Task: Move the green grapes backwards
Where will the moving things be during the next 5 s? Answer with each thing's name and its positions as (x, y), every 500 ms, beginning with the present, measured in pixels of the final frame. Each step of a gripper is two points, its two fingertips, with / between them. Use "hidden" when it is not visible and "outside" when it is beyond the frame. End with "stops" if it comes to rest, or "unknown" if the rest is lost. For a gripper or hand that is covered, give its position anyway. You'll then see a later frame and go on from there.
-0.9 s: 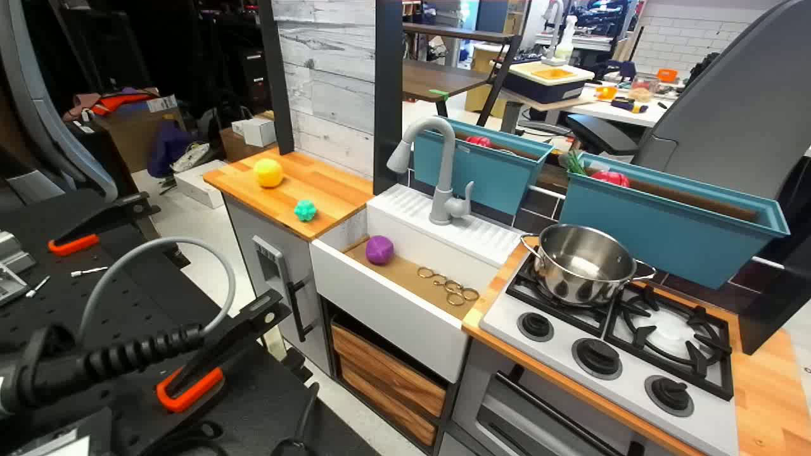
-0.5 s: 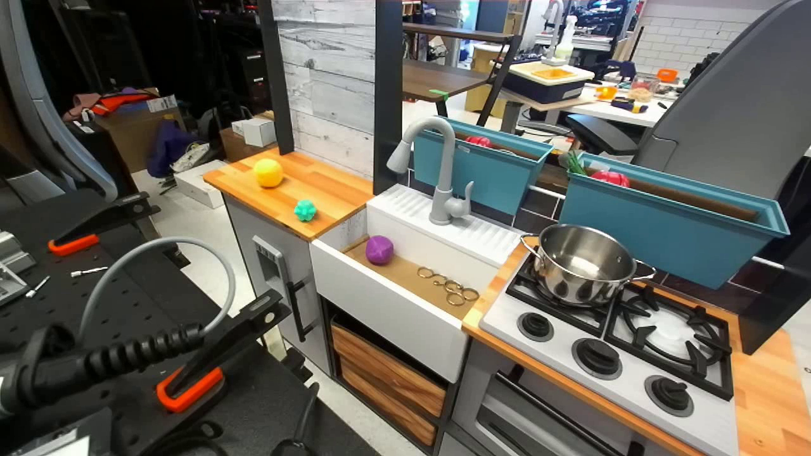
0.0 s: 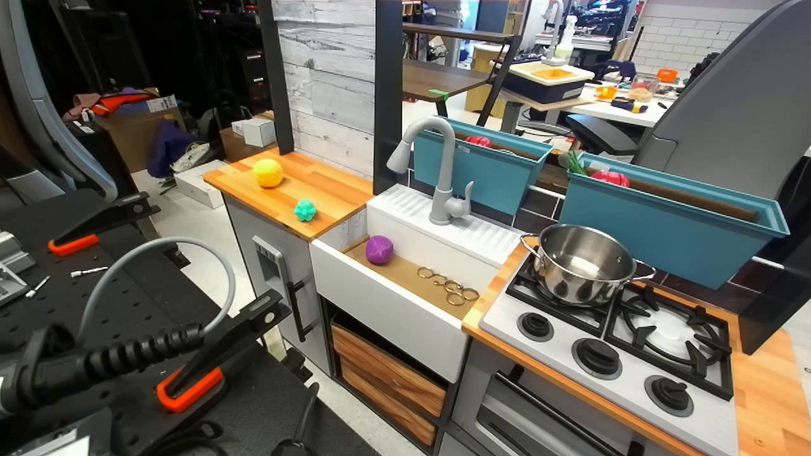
green toy grapes: (305, 210) (305, 210) (305, 210) (305, 210) (305, 210) (305, 210) (305, 210) (305, 210) (301, 208) (307, 189) (316, 176)
gripper: outside (36, 18)/(10, 3) (220, 101)/(201, 85) (290, 153)/(272, 140) (303, 180)/(287, 166) (308, 197)/(286, 185) (314, 195)/(282, 190) (318, 209)/(283, 206) (313, 213)/(293, 213) (320, 198)/(301, 198) (333, 174)/(316, 174)

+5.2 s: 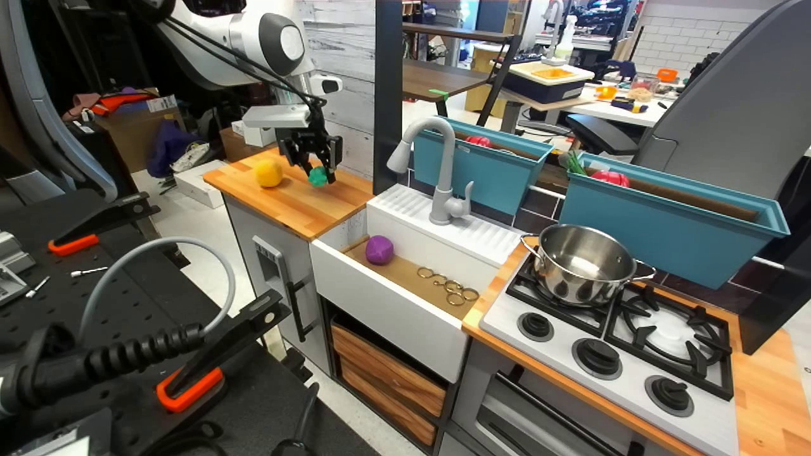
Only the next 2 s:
gripper: (332, 182)/(315, 181) (337, 193)/(321, 192) (344, 190)/(318, 190) (345, 166)/(315, 165) (312, 129)/(284, 122)

